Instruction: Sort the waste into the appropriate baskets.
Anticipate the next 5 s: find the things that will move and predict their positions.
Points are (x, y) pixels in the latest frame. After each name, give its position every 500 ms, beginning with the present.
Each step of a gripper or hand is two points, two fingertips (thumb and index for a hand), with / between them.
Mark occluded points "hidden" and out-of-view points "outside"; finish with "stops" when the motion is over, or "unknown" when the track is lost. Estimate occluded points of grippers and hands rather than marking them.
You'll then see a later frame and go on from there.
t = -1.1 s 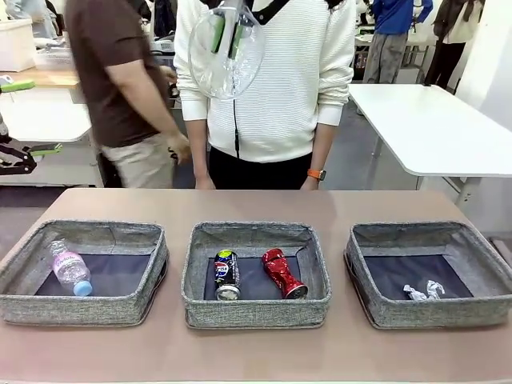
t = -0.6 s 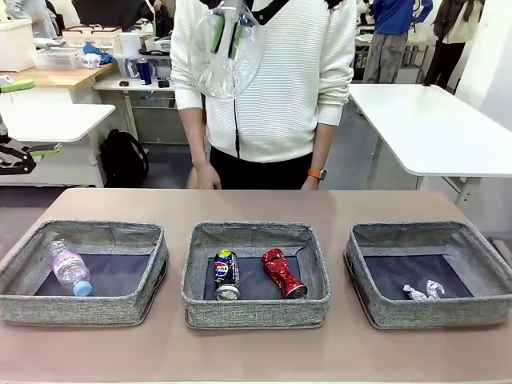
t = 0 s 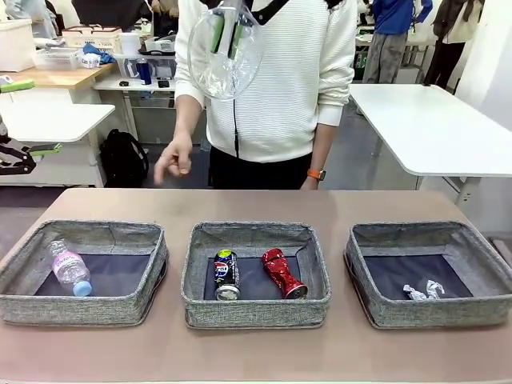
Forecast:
clear plastic cup: (226, 50) (226, 50) (178, 105) (130, 159) (82, 213) (75, 225) (86, 253) (98, 275) (105, 279) stops
hand on the left: (185, 172)/(158, 183) (170, 174)/(134, 186) (169, 174)/(133, 186) (167, 174)/(131, 186) (166, 174)/(130, 186) (168, 174)/(132, 182) (169, 174)/(137, 178) (171, 174)/(156, 177) (210, 173)/(200, 177) (210, 180)/(201, 186) (197, 189)/(190, 198)
hand on the right: (301, 195)/(306, 206) (302, 195)/(307, 206) (302, 195)/(307, 206) (301, 195)/(306, 206) (301, 195)/(306, 206) (300, 195)/(305, 206) (300, 195)/(305, 206) (301, 195)/(305, 206) (295, 195)/(300, 206) (289, 195)/(294, 206) (282, 194)/(288, 205)
robot's left gripper: (32, 88)/(58, 145) (32, 88)/(58, 145) (35, 98)/(58, 154) outside/(2, 188) outside outside outside outside outside outside outside
robot's right gripper: (230, 57)/(219, 53) (230, 57)/(219, 53) (224, 64)/(213, 60) (98, 163)/(87, 160) (84, 206)/(74, 205) (75, 218)/(65, 218) (103, 211)/(55, 209) (108, 204)/(57, 202) (133, 178)/(79, 166) (242, 163)/(197, 136) (257, 159)/(218, 127)

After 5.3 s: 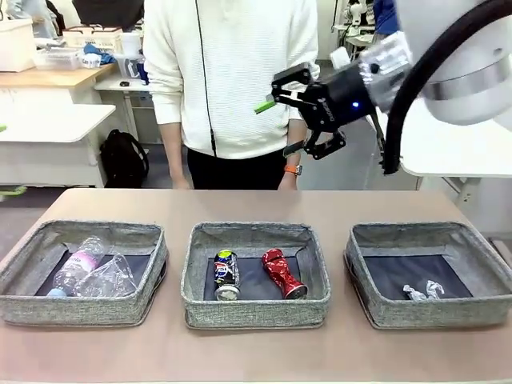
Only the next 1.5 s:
hand on the left: (190, 194)/(184, 205) (196, 194)/(190, 205) (212, 194)/(205, 206) (209, 193)/(201, 204)
hand on the right: (278, 194)/(284, 205) (284, 194)/(290, 205) (294, 194)/(299, 206) (293, 194)/(299, 206)
robot's left gripper: (4, 133)/(23, 188) (47, 141)/(64, 192) (48, 146)/(63, 196) (48, 146)/(63, 195)
robot's right gripper: (283, 154)/(259, 112) (362, 214)/(352, 160) (438, 182)/(450, 128) (443, 176)/(458, 121)

